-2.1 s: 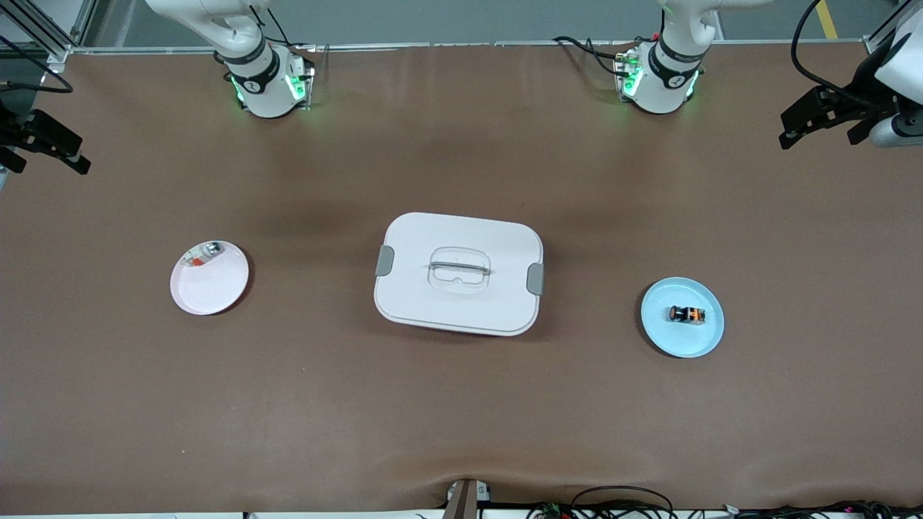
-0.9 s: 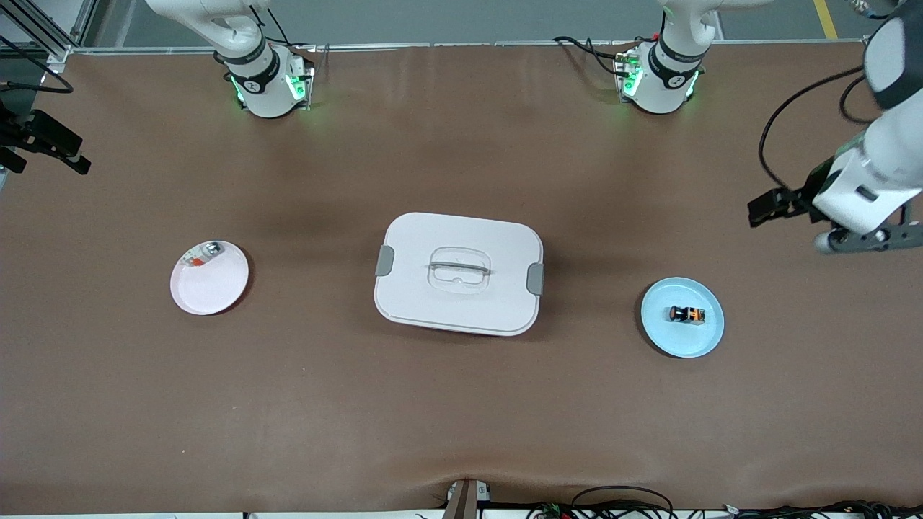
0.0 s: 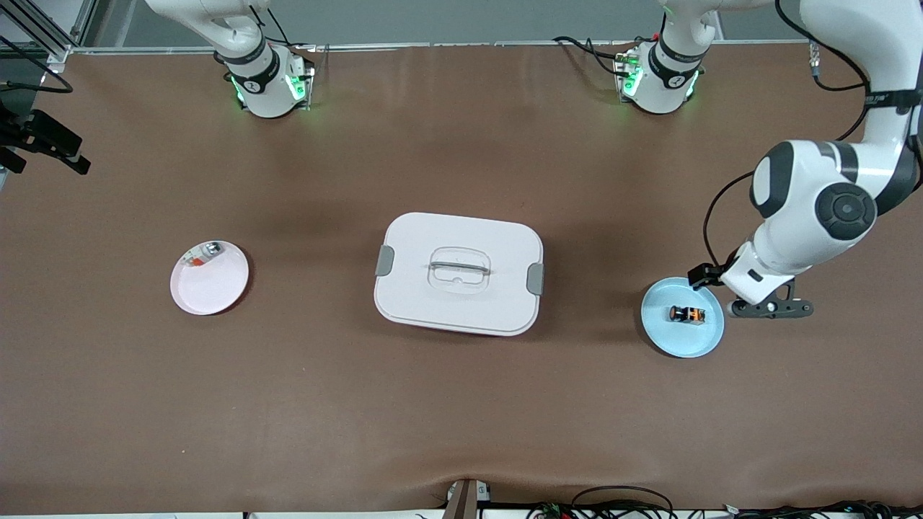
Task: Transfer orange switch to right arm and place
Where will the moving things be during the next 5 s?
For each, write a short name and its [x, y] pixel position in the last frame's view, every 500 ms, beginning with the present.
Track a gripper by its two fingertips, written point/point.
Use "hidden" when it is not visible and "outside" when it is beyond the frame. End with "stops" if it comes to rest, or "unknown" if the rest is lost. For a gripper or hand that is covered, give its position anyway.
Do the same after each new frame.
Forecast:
orange and black switch: [687, 314] [687, 314] [687, 314] [687, 314] [687, 314] [700, 307] [709, 288] [683, 268] [608, 239] [519, 206] [458, 192]
robot's left gripper: [697, 286]/[742, 286] [677, 308]/[719, 310] [675, 314]/[716, 318] [671, 316]/[710, 320] [673, 315]/[704, 320] [689, 315]/[720, 319] [702, 296]/[736, 300] [677, 278]/[711, 279] [591, 253]/[622, 244] [497, 215]/[526, 197] [431, 203]/[455, 180]
robot's right gripper: [25, 168]/[85, 169] [25, 168]/[85, 169] [25, 168]/[85, 169] [26, 169]/[86, 170] [26, 169]/[86, 170] [21, 167]/[81, 168] [20, 167]/[80, 168] [22, 167]/[83, 168] [37, 165]/[99, 164] [120, 141]/[182, 136] [245, 112]/[299, 112]

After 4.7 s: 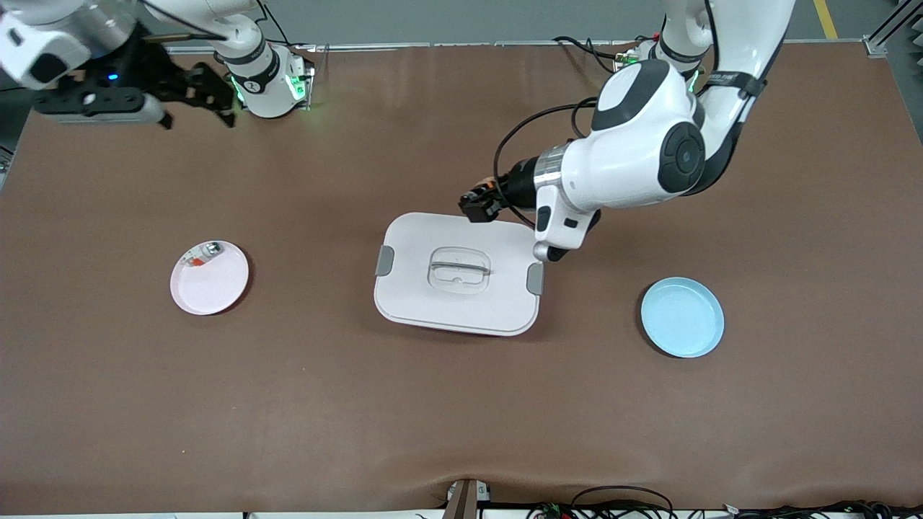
orange and black switch: [480, 192] [442, 192] [409, 192] [408, 191] [407, 190] [407, 190] [407, 190] [405, 192] [398, 198] [339, 190] [271, 179]
robot's left gripper: [463, 206]/[489, 185] [412, 206]/[434, 181] [391, 213]/[409, 184] [387, 210]/[404, 180] [387, 210]/[404, 180] [387, 210]/[404, 181] [387, 210]/[404, 181] [387, 210]/[404, 181] [388, 219]/[410, 178] [440, 260]/[461, 221] [540, 311]/[566, 276]
robot's right gripper: [174, 123]/[232, 121] [296, 119]/[344, 120] [356, 131]/[397, 135] [366, 164]/[404, 169] [376, 179]/[414, 186] [382, 185]/[420, 191] [386, 187]/[419, 193] [400, 191]/[417, 194] [400, 191]/[417, 194] [379, 152]/[399, 156] [307, 130]/[330, 125]

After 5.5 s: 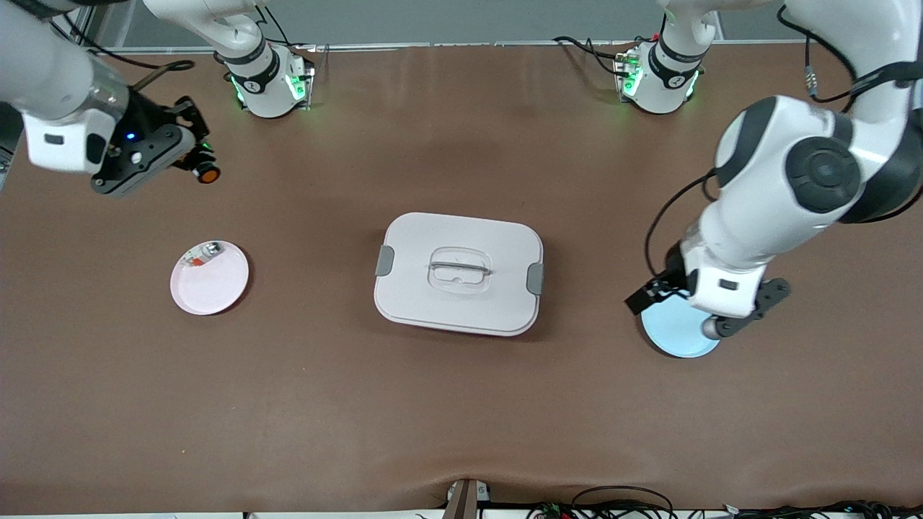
orange and black switch: [203, 169] [166, 214] [156, 244] [167, 261] [187, 270] [206, 270] [213, 272] [215, 279] stops
robot's left gripper: [635, 306]/[675, 280] [734, 283]/[784, 264] [779, 239]/[839, 228] [793, 187]/[856, 182] [784, 183]/[847, 179] [779, 183]/[841, 180] [776, 184]/[838, 180] [770, 183]/[832, 180] [768, 183]/[830, 180] [774, 181]/[837, 180] [781, 181]/[843, 179]
robot's right gripper: [187, 164]/[207, 149] [132, 222]/[145, 202] [141, 258]/[153, 240] [153, 271]/[163, 255] [175, 282]/[185, 267] [197, 279]/[203, 263] [203, 283]/[210, 267] [205, 288]/[211, 273] [205, 290]/[211, 275] [198, 298]/[211, 268] [188, 301]/[203, 267]

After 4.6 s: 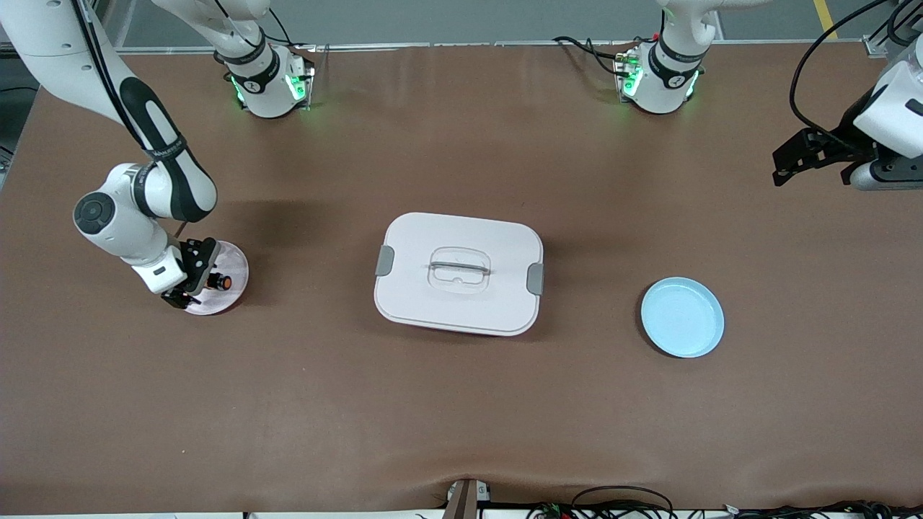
robot's right gripper: [195, 301]/[210, 267] [186, 296]/[200, 261] [182, 277]/[202, 243] [171, 263]/[206, 242] [159, 256]/[200, 254] [147, 263]/[190, 263] [127, 258]/[173, 259] [97, 220]/[150, 222] [69, 189]/[127, 190] [34, 175]/[96, 178] [29, 173]/[89, 175]

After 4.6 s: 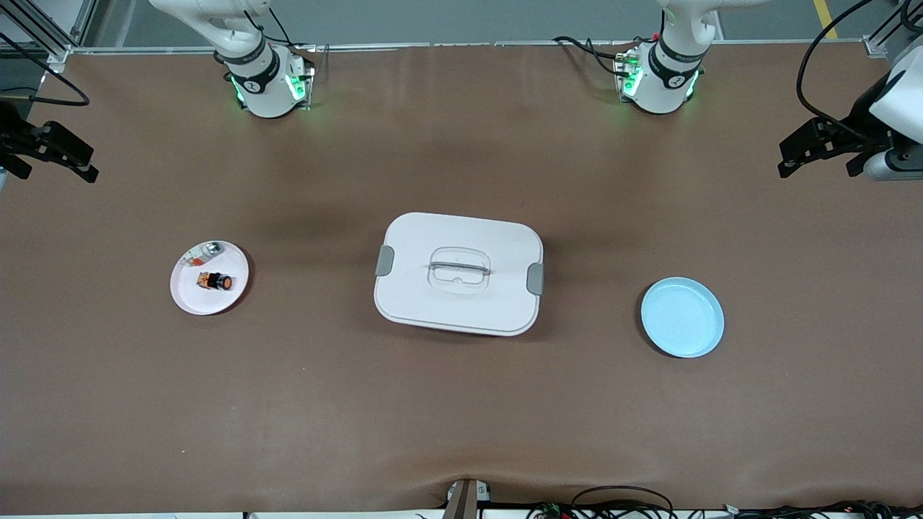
robot's right gripper: [32, 174]/[93, 178] [29, 173]/[89, 175] [26, 170]/[87, 171] [25, 167]/[86, 169] [22, 158]/[83, 159] stops

